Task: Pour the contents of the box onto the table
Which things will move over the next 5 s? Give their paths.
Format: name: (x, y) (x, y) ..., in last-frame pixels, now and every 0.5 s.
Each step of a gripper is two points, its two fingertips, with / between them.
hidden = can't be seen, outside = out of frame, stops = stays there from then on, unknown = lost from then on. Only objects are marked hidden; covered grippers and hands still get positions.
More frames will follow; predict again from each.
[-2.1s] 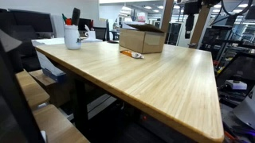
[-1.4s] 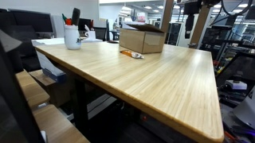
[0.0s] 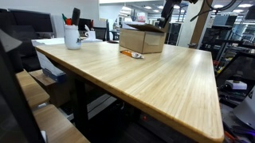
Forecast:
gripper: (162, 28)/(160, 27) (157, 22)/(153, 19) (149, 17)/(141, 18) (151, 13)/(141, 21) (155, 15)/(145, 25) (147, 10)/(137, 18) (147, 12)/(137, 20) (148, 19)/(138, 27) (151, 20)/(142, 30) (153, 19)/(145, 30) (153, 20)/(146, 29)

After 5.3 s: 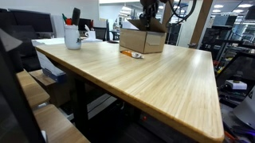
cardboard box: (143, 37) (144, 36) (144, 33) (145, 31) (148, 29) (151, 28) (149, 28) (147, 29) (149, 32) (152, 34) (153, 35)
light orange block: hidden hidden hidden hidden hidden (148, 29) (146, 29) (144, 29) (142, 34) (125, 46) (122, 46)
yellow curved block: hidden hidden hidden hidden hidden (143, 38) (143, 40) (142, 43) (143, 45) (141, 45) (131, 46)
large blue block: hidden hidden hidden hidden hidden (157, 30) (155, 29) (153, 28) (154, 32) (155, 37) (151, 47)
flat dark blue block: hidden hidden hidden hidden hidden (154, 35) (154, 37) (152, 39) (147, 48) (145, 49) (140, 50)
green and checkered block: hidden hidden hidden hidden hidden hidden hidden (159, 34) (158, 44) (161, 54) (161, 54)
tan block: hidden hidden hidden hidden hidden (137, 37) (135, 38) (134, 39) (137, 40) (140, 41) (142, 44)
small yellow block: hidden hidden hidden hidden hidden hidden hidden (153, 35) (153, 40) (155, 45) hidden
gripper: (153, 23)/(148, 29) (152, 24)/(151, 26) (155, 17)/(154, 19) (154, 12)/(154, 13) (157, 2)/(157, 4) (157, 9)/(157, 10) (155, 10)/(154, 12) (152, 12)/(152, 13) (152, 18)/(152, 19) (154, 20)/(153, 21) (154, 20)/(153, 21)

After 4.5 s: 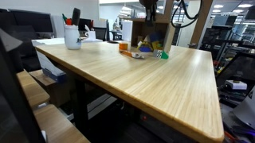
cardboard box: (152, 35) (153, 35) (152, 35) (151, 34) (151, 34) (150, 34) (149, 33) (150, 30) (154, 27) (162, 25) (165, 25)
yellow curved block: (141, 45) (130, 46) stops
large blue block: (155, 38) (151, 47) stops
flat dark blue block: (145, 49) (140, 50) stops
white picture block: hidden (159, 42) (159, 41) (159, 40) (166, 48) (170, 53) stops
gripper: (154, 20)/(153, 21) (153, 20)/(153, 21) (150, 24)/(150, 26) (148, 27)/(148, 28) (147, 31)/(147, 32) (146, 33)/(145, 34) (145, 24)/(144, 25) (147, 19)/(147, 20) (155, 13)/(154, 14) (165, 7)/(164, 8) (167, 7)/(166, 8)

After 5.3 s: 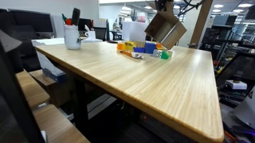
cardboard box: (165, 25) (165, 27) (159, 27) (156, 25) (153, 24) (155, 24) (155, 24) (155, 24) (155, 22) (154, 22) (152, 22)
dark orange block: (159, 46) (159, 46) (159, 46) (159, 46) (157, 45) (157, 46) (157, 46) (156, 45) (154, 43) (153, 42) (155, 44)
gripper: (165, 11)/(164, 12) (161, 13)/(160, 13) (160, 14)/(159, 14) (161, 8)/(161, 8) (163, 0)/(162, 0) (164, 1)/(163, 1) (166, 2)/(165, 1) (167, 1)/(167, 0) outside outside outside

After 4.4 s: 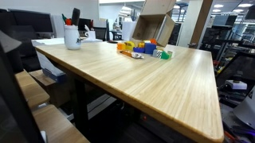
cardboard box: (155, 22) (153, 22) (151, 21) (151, 28) (154, 29) (158, 30) (163, 30) (163, 31) (164, 32) stops
light orange block: (122, 46) (122, 46) (122, 46) (115, 47) (113, 47) stops
yellow curved block: (129, 46) (129, 46) (129, 46) (123, 46) stops
tan block: (137, 44) (136, 44) (135, 44) (128, 43) (127, 43) stops
dark orange block: (153, 42) (155, 43) (157, 45) (157, 46) (158, 47) (159, 47) stops
small yellow block: (142, 45) (141, 45) (139, 46) (137, 46) stops
gripper: outside outside outside (170, 9)/(169, 8) (170, 17)/(170, 17) (173, 16)/(172, 16) (175, 14)/(175, 14) (179, 15)/(177, 18) (179, 13)/(175, 18) (175, 13)/(170, 18) (172, 12)/(168, 14)

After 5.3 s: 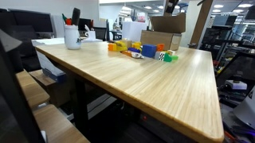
gripper: (170, 13)/(167, 13) (172, 18)/(170, 18) (173, 21)/(171, 21) stops

